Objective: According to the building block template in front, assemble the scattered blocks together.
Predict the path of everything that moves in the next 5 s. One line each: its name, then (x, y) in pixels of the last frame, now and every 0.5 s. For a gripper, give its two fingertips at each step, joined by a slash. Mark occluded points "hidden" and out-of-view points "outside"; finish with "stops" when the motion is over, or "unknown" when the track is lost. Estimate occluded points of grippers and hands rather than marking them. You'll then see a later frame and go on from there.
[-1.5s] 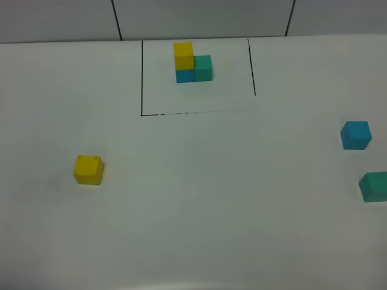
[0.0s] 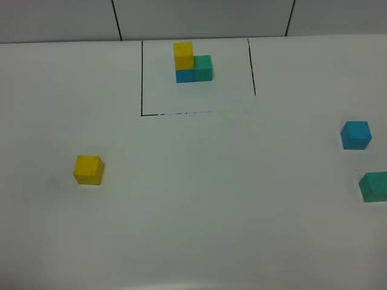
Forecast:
blue cube: (356, 135) (356, 135) (356, 135) (356, 135) (356, 135) (356, 135) (356, 135) (356, 135) (356, 135) (358, 135) (324, 127)
right gripper: outside outside outside outside (371, 168)/(386, 163) (334, 132)/(383, 123) (336, 128)/(386, 124) (337, 124)/(386, 123) (334, 133)/(385, 130) (344, 143)/(376, 141) (315, 140)/(337, 130)

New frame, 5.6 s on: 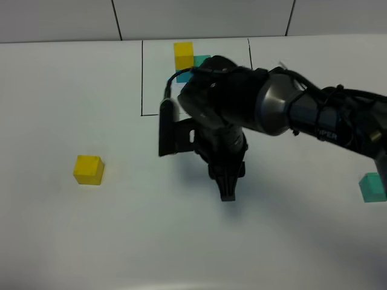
right gripper: (228, 199)/(225, 173) (206, 194)/(196, 168) (193, 185)/(182, 160) (188, 183)/(180, 158) (190, 181)/(186, 156) (185, 184)/(183, 158) (182, 181)/(183, 150) (187, 151)/(194, 134) (232, 139)/(239, 128) (279, 142)/(287, 135) (321, 155)/(334, 155)

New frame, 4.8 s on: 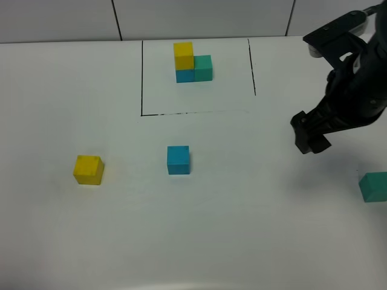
green cube: (375, 187) (375, 187) (375, 187) (375, 187) (375, 187) (350, 182) (296, 172) (264, 168) (231, 164) (213, 162) (210, 161)
right gripper: (303, 152)/(316, 152) (358, 162)/(371, 162) (372, 173)/(386, 172) (359, 185)/(386, 182) (359, 196)/(386, 191) (347, 200)/(361, 184) (300, 199)/(305, 171) (270, 194)/(272, 167) (240, 188)/(238, 162) (223, 186)/(221, 160) (217, 184)/(216, 158)

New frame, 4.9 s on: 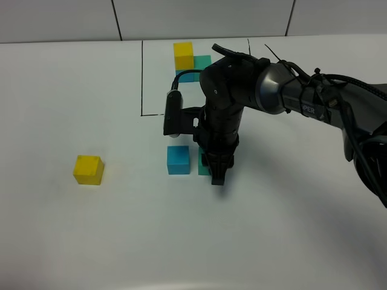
green cube: (210, 161) (209, 161) (204, 160) (204, 160) (201, 161) (199, 161) stops
right gripper: (218, 184)/(216, 158) (216, 184)/(216, 159) (212, 185)/(211, 158) (213, 185)/(211, 158) (211, 186)/(209, 159) (211, 186)/(208, 159) (211, 186)/(207, 159) (210, 176)/(210, 146) (248, 146)/(258, 139) outside outside

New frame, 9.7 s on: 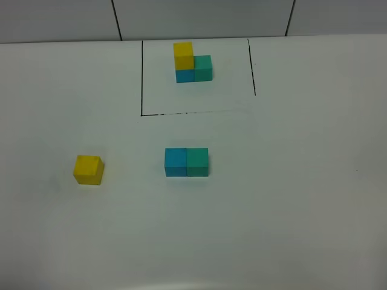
yellow cube: (89, 170) (89, 170) (89, 170) (89, 170) (89, 170) (89, 170) (88, 170) (84, 166) (101, 130) (155, 115) (162, 127)
left gripper: outside outside outside (53, 121)/(60, 118) (72, 152)/(99, 153) (54, 172)/(109, 171) (58, 178)/(109, 178) (69, 171)/(94, 175) (88, 128)/(104, 143) (149, 114)/(145, 138) (156, 125)/(153, 149)

